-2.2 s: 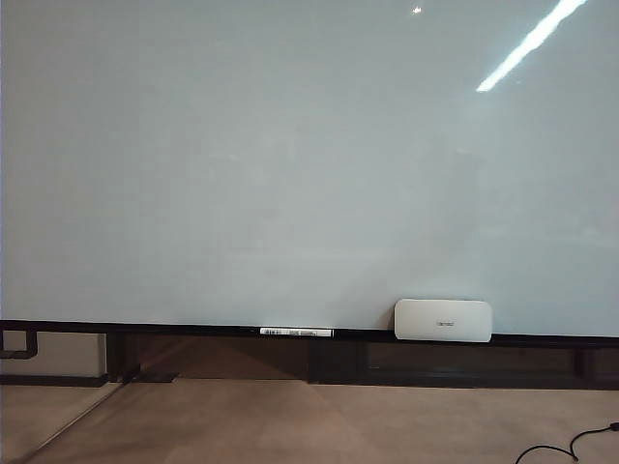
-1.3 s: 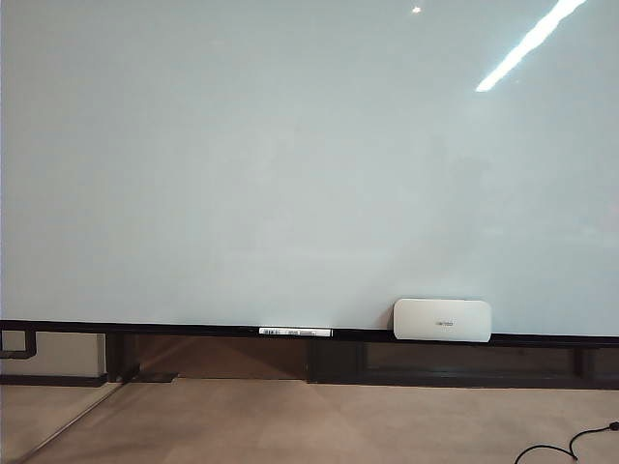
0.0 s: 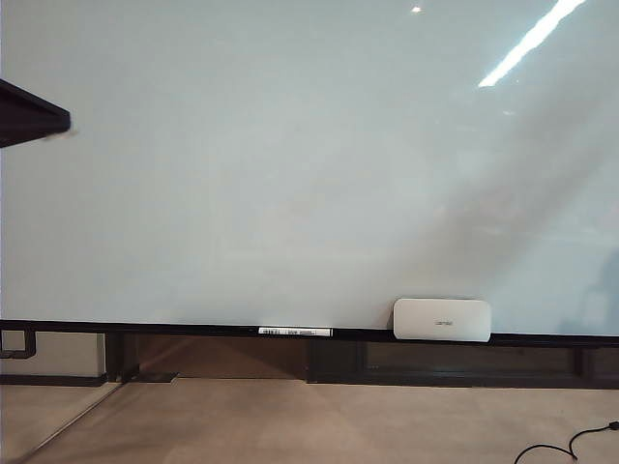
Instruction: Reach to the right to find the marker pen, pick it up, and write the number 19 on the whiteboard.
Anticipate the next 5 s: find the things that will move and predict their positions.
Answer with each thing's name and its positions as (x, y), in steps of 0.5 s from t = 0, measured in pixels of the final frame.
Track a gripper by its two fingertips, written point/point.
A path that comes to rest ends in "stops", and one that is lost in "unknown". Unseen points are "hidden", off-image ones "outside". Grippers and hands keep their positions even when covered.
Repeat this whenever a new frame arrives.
robot's left gripper: (67, 126)/(67, 126) (138, 182)/(138, 182) (132, 182)/(132, 182) (126, 218)/(126, 218) (127, 210)/(127, 210) (125, 218)/(126, 218) (126, 224)/(126, 224) stops

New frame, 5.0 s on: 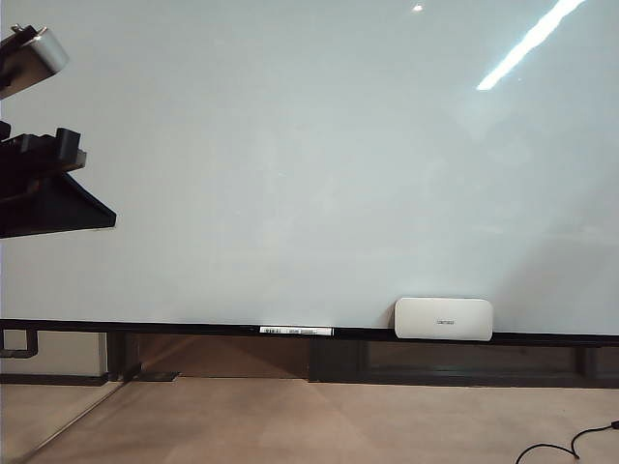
robot's left gripper: (124, 226)/(124, 226) (124, 226)/(124, 226) (127, 226)/(127, 226) (156, 224)/(156, 224) outside outside stops

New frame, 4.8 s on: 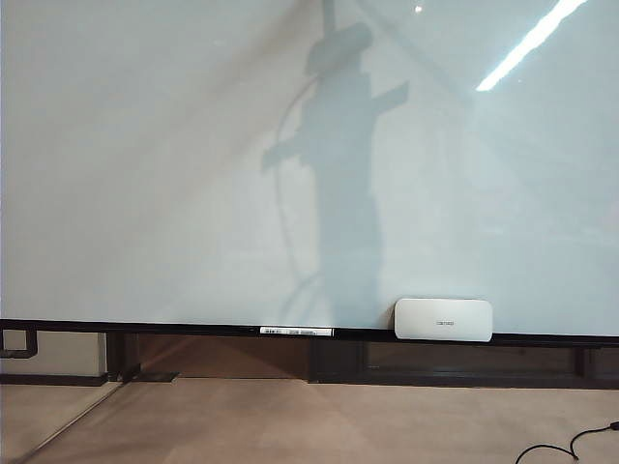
robot's right gripper: outside outside (346, 3)/(353, 5) (345, 81)/(352, 82) outside outside outside outside outside outside outside

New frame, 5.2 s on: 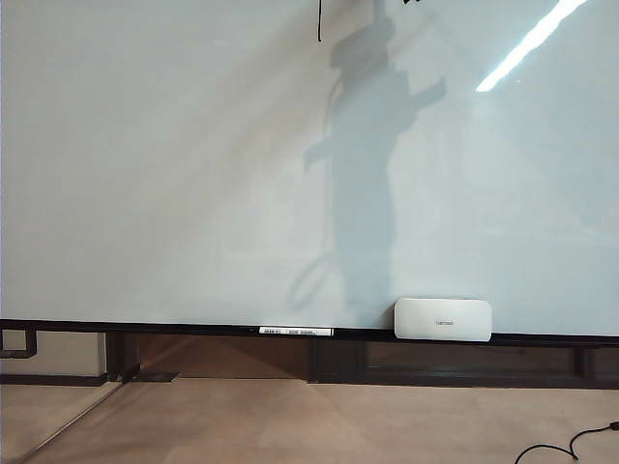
white marker pen: hidden hidden hidden (380, 18) (390, 21) (404, 22) hidden hidden hidden hidden hidden
robot's right gripper: outside (388, 21)/(395, 20) (383, 24)/(391, 23) (388, 49)/(396, 48) (393, 57)/(400, 55) (418, 59)/(425, 57) (427, 4)/(435, 3) (411, 15)/(418, 14) (409, 5)/(416, 4) (416, 13)/(423, 12) (413, 18)/(420, 16)

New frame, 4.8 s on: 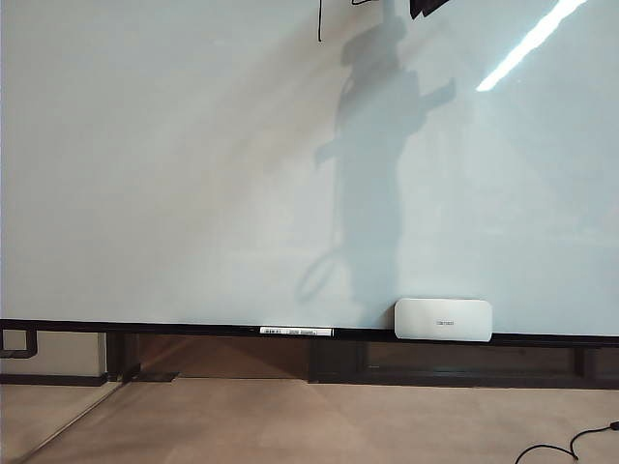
white marker pen: hidden hidden (404, 50) (404, 56) (399, 57) (388, 58) (378, 57) hidden hidden hidden hidden
robot's right gripper: (414, 14)/(422, 13) (416, 31)/(423, 30) (415, 93)/(423, 91) (416, 98)/(424, 96) (406, 96)/(413, 95) (392, 100)/(399, 99) (382, 99)/(388, 99) (405, 24)/(412, 24) outside outside outside

